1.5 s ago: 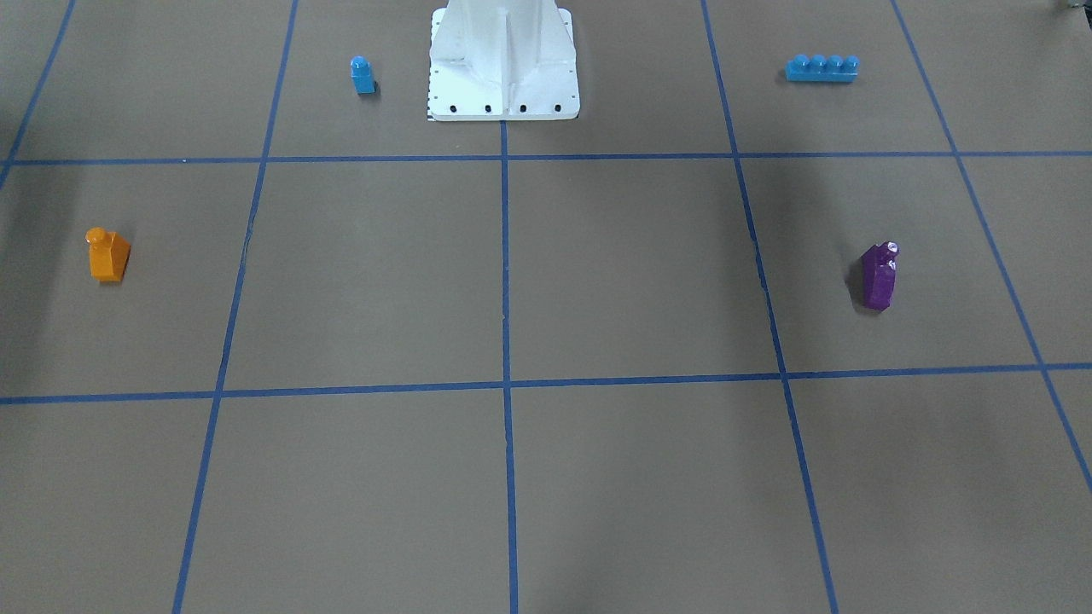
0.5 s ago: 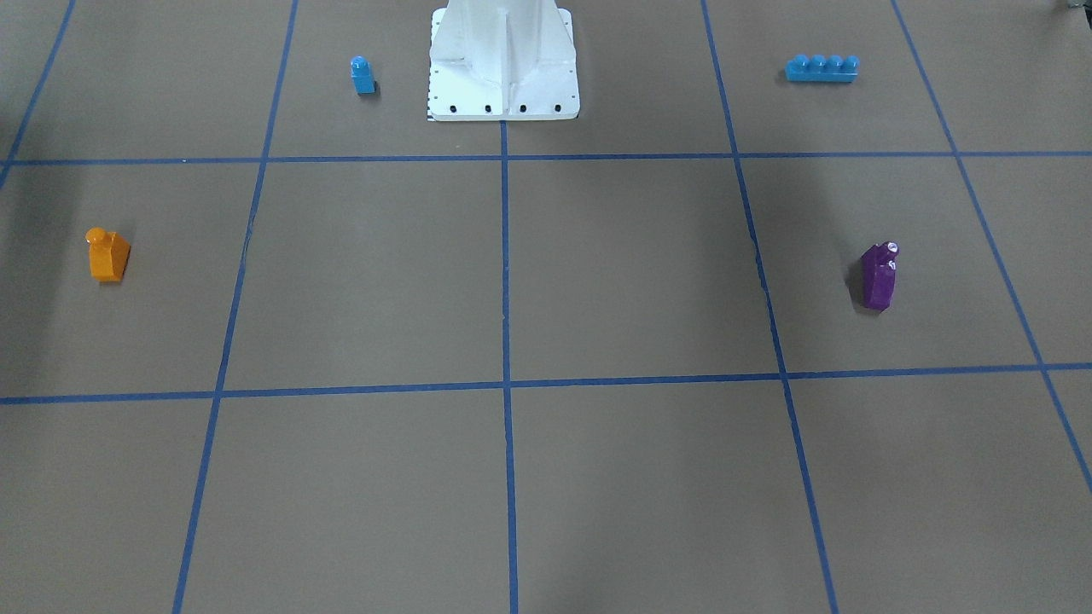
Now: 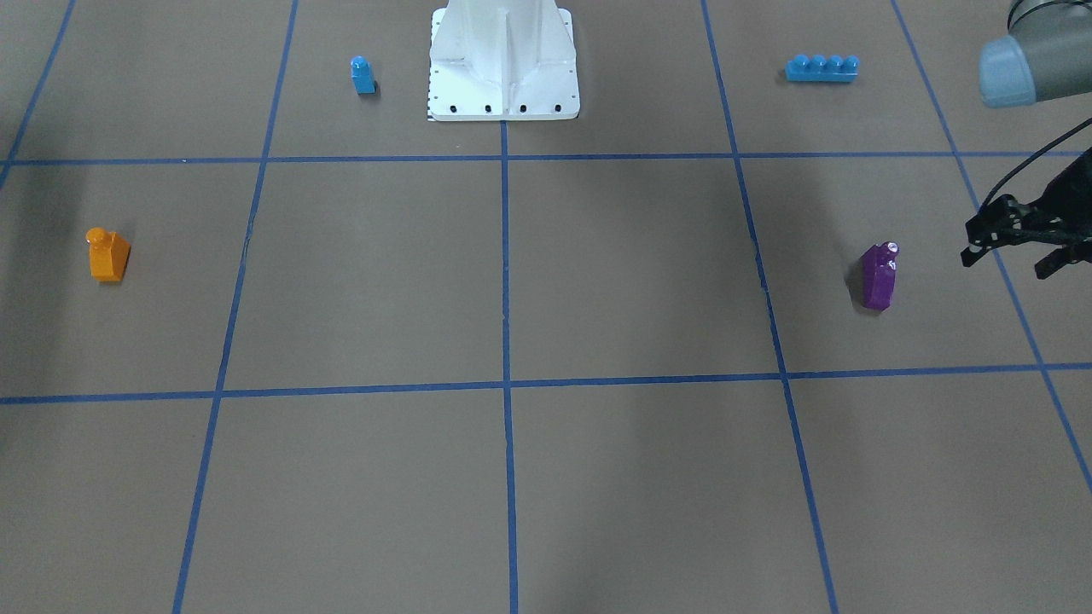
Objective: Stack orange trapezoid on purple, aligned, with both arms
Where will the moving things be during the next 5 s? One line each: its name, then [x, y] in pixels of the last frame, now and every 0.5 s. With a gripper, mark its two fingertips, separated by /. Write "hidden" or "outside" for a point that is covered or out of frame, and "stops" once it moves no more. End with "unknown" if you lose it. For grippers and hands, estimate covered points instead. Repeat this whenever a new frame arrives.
purple trapezoid block: [879, 276] [879, 276] [879, 276] [878, 276] [877, 276] [876, 276] [863, 273] [847, 268] [693, 307] [585, 332] [545, 338]
robot's left gripper: [1038, 276]/[969, 263] [951, 284]/[890, 277] [923, 277]/[866, 269] [913, 268]/[857, 260] [901, 265]/[848, 256] [893, 263]/[854, 257] [871, 256]/[851, 253] [818, 258]/[797, 253] [683, 295]/[661, 288] [579, 317]/[557, 308] [543, 332]/[523, 322]

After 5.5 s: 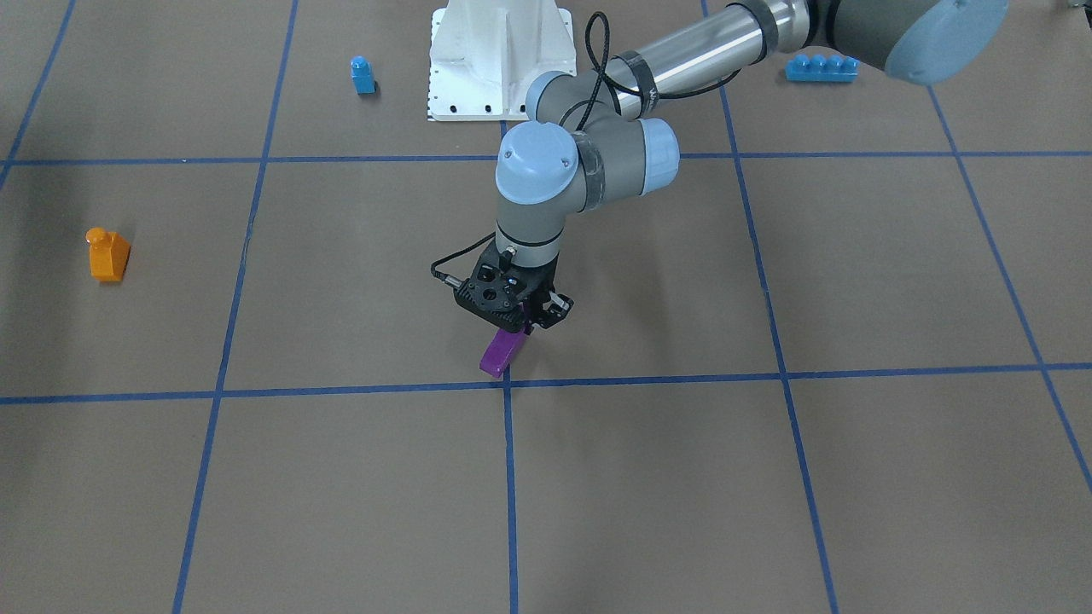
robot's left gripper: [526, 329]/[507, 319] [523, 328]/[504, 318] [541, 334]/[494, 313] [567, 338]/[506, 316] [601, 327]/[535, 307] [622, 316]/[557, 296] [633, 317]/[569, 298] [643, 318]/[580, 300] [645, 317]/[582, 299] [646, 317]/[583, 299] [654, 320]/[591, 303]
robot's right gripper: outside outside outside outside [5, 226]/outside [62, 216]/outside [124, 228]/[63, 228] [148, 234]/[89, 237] [147, 245]/[90, 247] [140, 249]/[103, 251] [144, 245]/[123, 247]

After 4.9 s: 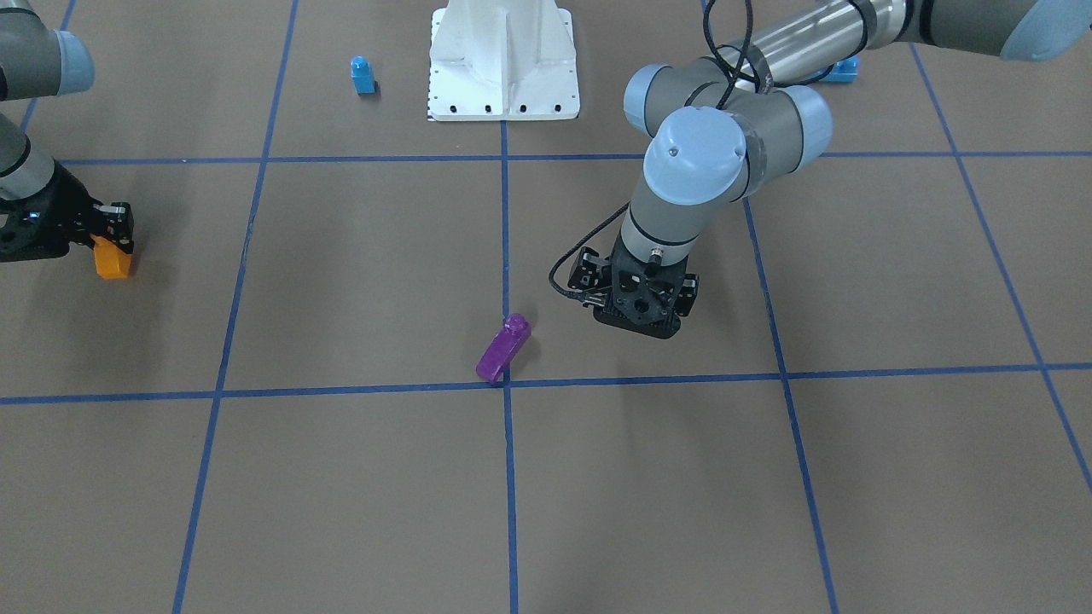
orange trapezoid block: [113, 254] [180, 277] [249, 299] [336, 306] [423, 314] [505, 321] [506, 322] [506, 324] stops
robot's left gripper: [652, 319]/[589, 302] [703, 339]/[638, 322] [831, 367]/[764, 345] [938, 368]/[868, 342] [959, 364]/[889, 339] stops
robot's right gripper: [142, 246]/[120, 247] [198, 270]/[176, 270] [372, 306]/[349, 300] [492, 316]/[472, 305] [521, 315]/[503, 301] [529, 332]/[511, 317] [530, 330]/[513, 315] [530, 333]/[514, 318] stops

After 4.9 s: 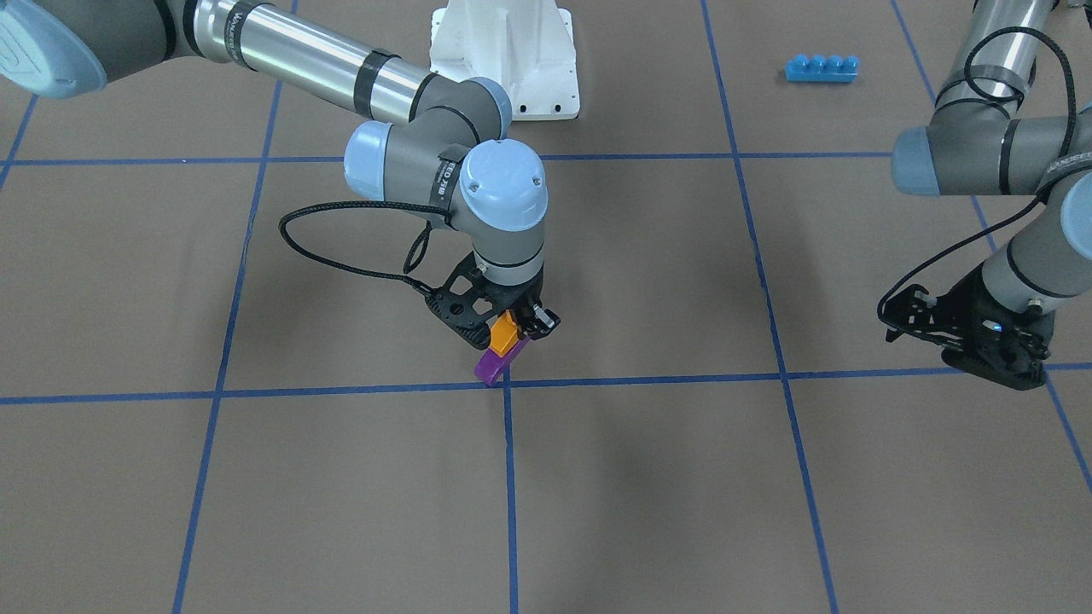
robot's left gripper: [960, 363]/[891, 338] [960, 362]/[891, 337] [960, 361]/[891, 336] [960, 361]/[892, 336] [975, 359]/[907, 335] [1064, 332]/[994, 310] outside/[1087, 267] outside outside outside outside
robot's right gripper: [529, 339]/[512, 324] [529, 342]/[512, 328] [527, 343]/[510, 329] [547, 350]/[508, 320] [544, 313]/[488, 277] [385, 271]/[316, 251] [145, 289]/[62, 284] outside outside outside outside

